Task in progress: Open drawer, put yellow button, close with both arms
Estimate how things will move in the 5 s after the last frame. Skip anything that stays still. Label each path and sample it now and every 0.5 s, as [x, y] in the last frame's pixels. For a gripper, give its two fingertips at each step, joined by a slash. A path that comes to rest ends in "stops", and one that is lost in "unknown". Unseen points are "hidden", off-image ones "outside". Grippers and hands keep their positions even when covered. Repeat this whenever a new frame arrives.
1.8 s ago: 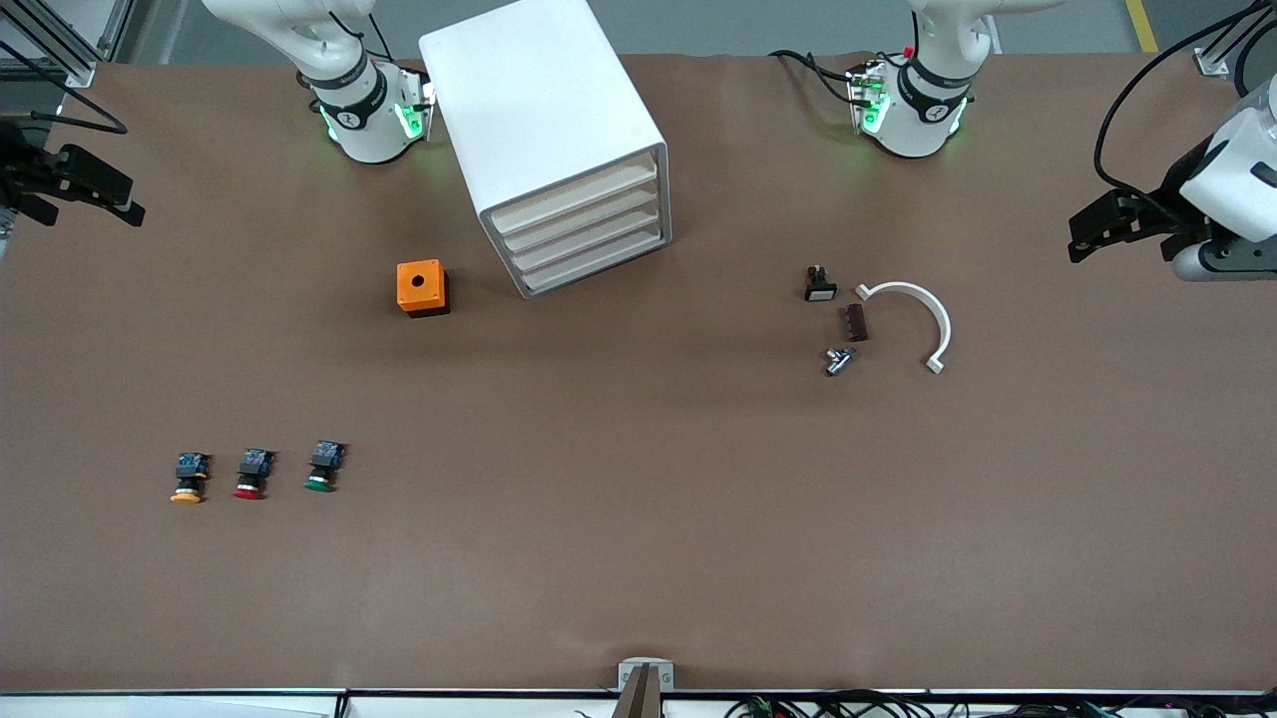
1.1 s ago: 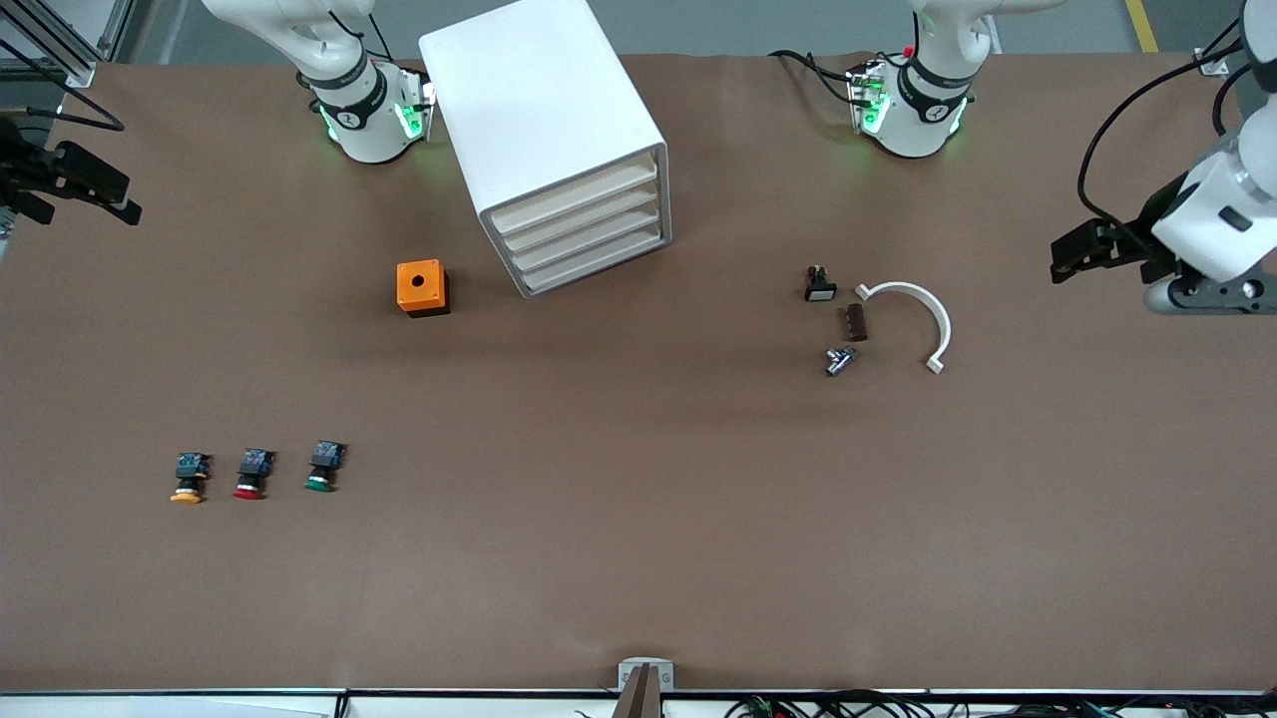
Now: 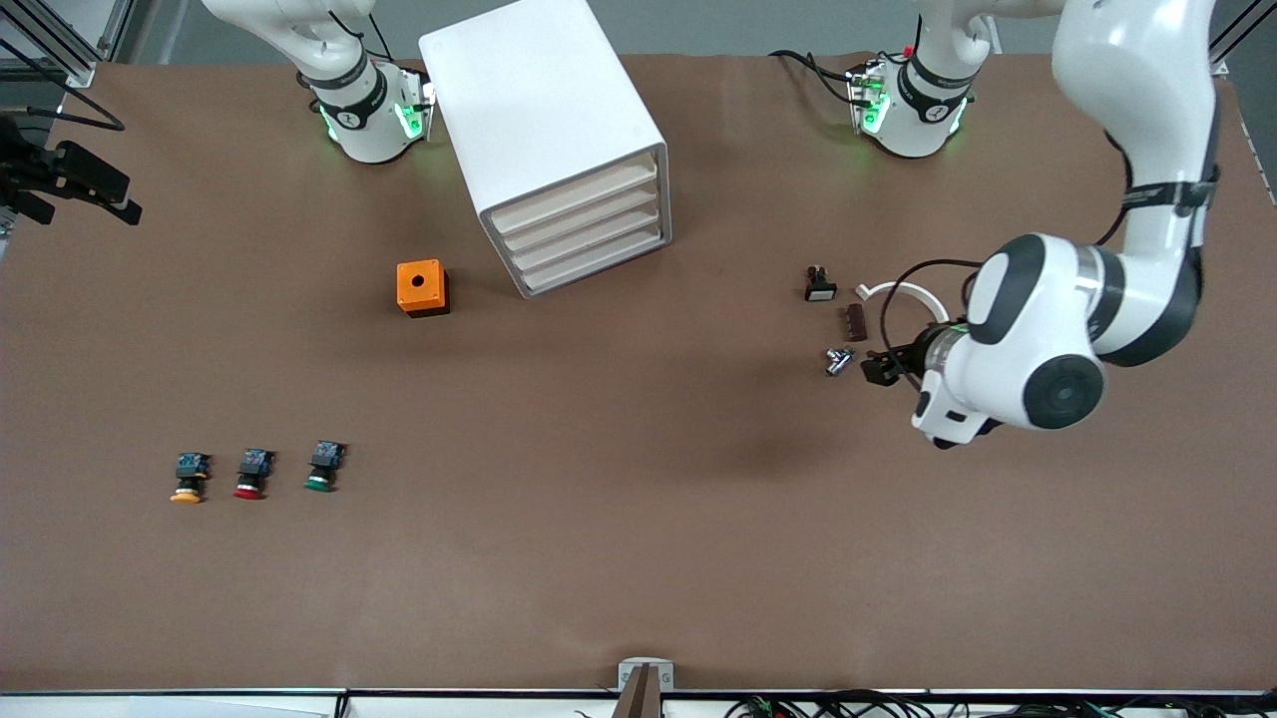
white drawer: [551, 126] [551, 126] [551, 126] [551, 126] [551, 126] [551, 126] [560, 145] [579, 186] [598, 227] [600, 244] [599, 245]
robot's left gripper: [871, 357]/[926, 330] [757, 346]/[787, 296] [683, 309]/[690, 253] [632, 273]/[626, 224] [602, 233]/[593, 201] [593, 207]/[586, 187] [588, 197]/[586, 190] [608, 243]/[606, 236] [642, 294]/[639, 288] [657, 319]/[649, 292] [718, 380]/[709, 329]
robot's right gripper: [54, 216]/[135, 217] [54, 216]/[135, 217] [52, 216]/[133, 217] [37, 216]/[121, 218] [68, 265]/[147, 268] [79, 351]/[149, 359] [82, 411]/[147, 415] [132, 445]/[190, 446] [152, 465]/[207, 461] [165, 468]/[217, 463] [181, 471]/[205, 469]

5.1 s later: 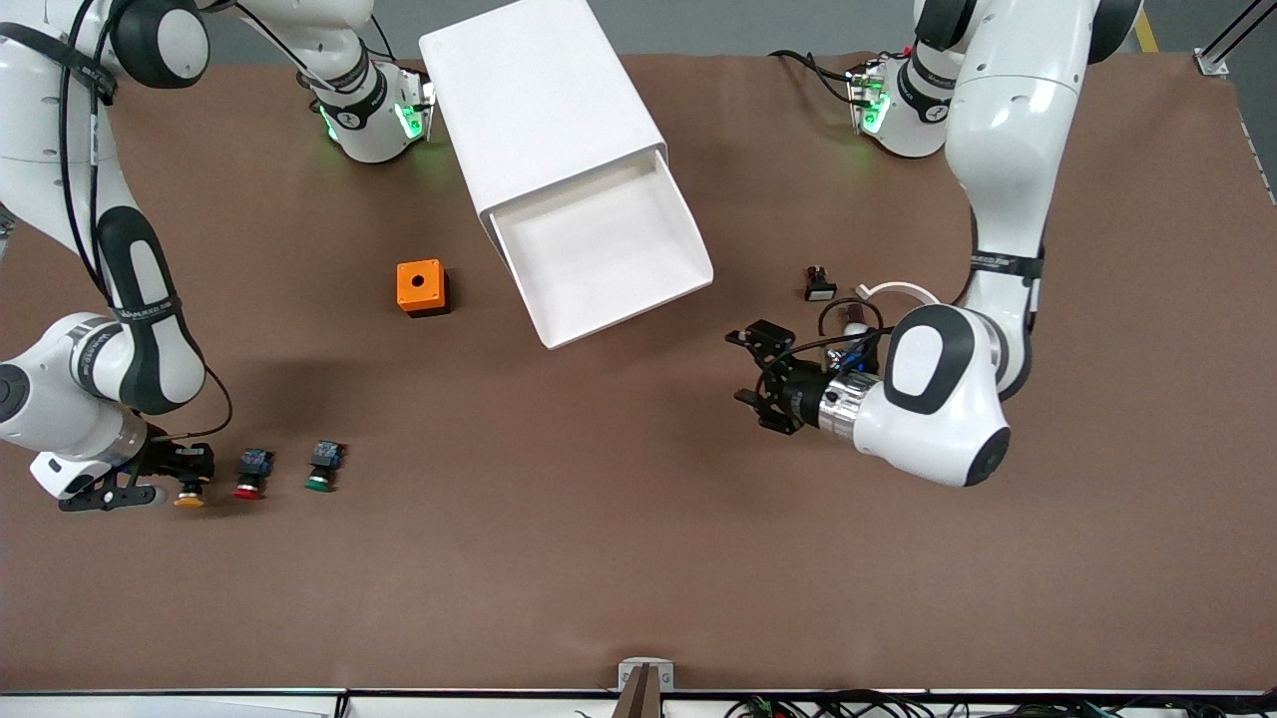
yellow push button: [192, 481] [174, 442] [282, 342] [444, 269] [540, 239] [595, 232] [607, 250] stops
robot's left gripper: [736, 390]/[728, 337] [809, 410]/[821, 347] [915, 418]/[952, 364] [974, 404]/[1021, 358] [983, 402]/[1030, 356] [981, 398]/[1028, 352] [977, 397]/[1024, 351] [909, 387]/[963, 349] [814, 368]/[872, 340] [709, 353]/[764, 328] [642, 342]/[696, 323]
robot's right gripper: [181, 473]/[205, 470] [171, 425]/[195, 428] [263, 313]/[288, 326] [463, 240]/[485, 259] [563, 208]/[580, 228] [602, 217]/[617, 237] [609, 228]/[624, 249] [598, 223]/[631, 267] [451, 265]/[506, 304] [225, 309]/[298, 321] [96, 322]/[169, 323]

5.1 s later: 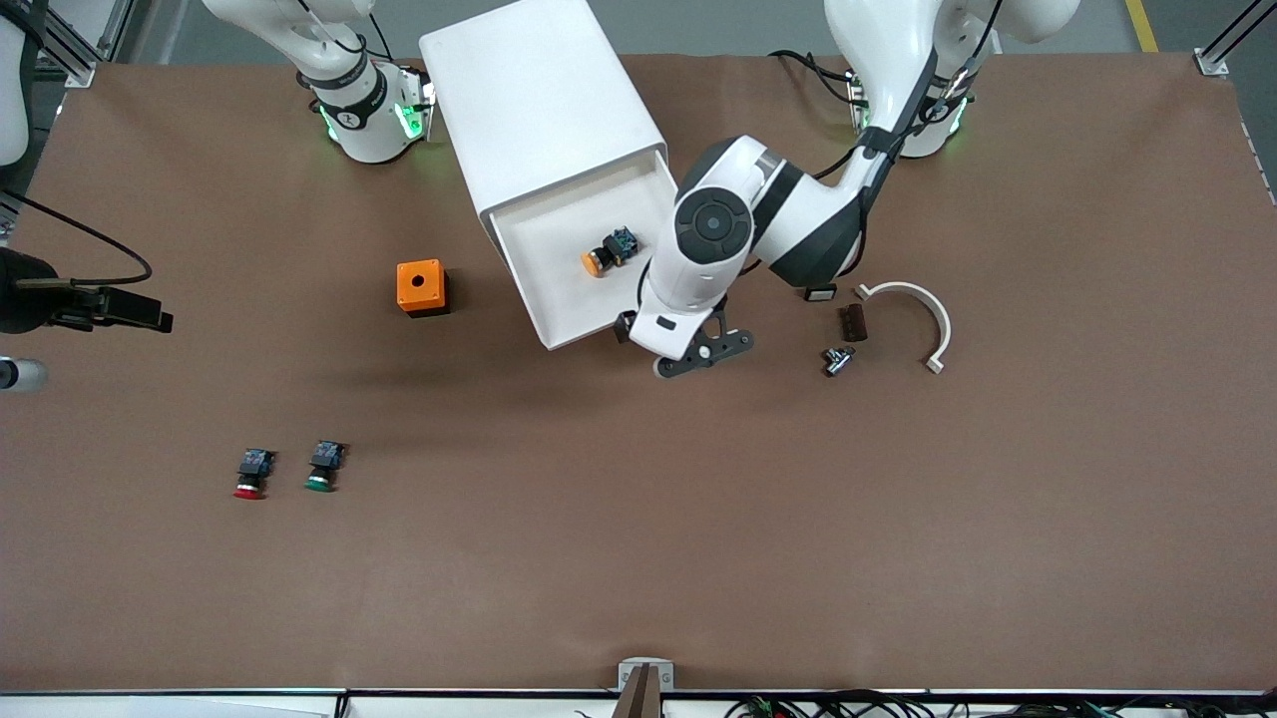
yellow push button: [611, 251] [589, 213] hidden hidden hidden hidden hidden hidden hidden hidden hidden
white drawer: [599, 245] [580, 207] [557, 145] [551, 126] stops
robot's left gripper: [633, 336]/[688, 317] [596, 298]/[650, 279] [570, 253]/[621, 233] [560, 234]/[609, 209] [590, 281]/[637, 251] [698, 371]/[747, 335] [880, 382]/[933, 341] [997, 328]/[1059, 294] [1068, 248]/[1145, 233] [1072, 222]/[1156, 215] [1078, 216]/[1163, 211]
robot's right gripper: [93, 322]/[166, 323] [93, 324]/[167, 325] [35, 314]/[117, 317] [14, 251]/[99, 252] [33, 211]/[114, 212] [22, 205]/[105, 206] stops

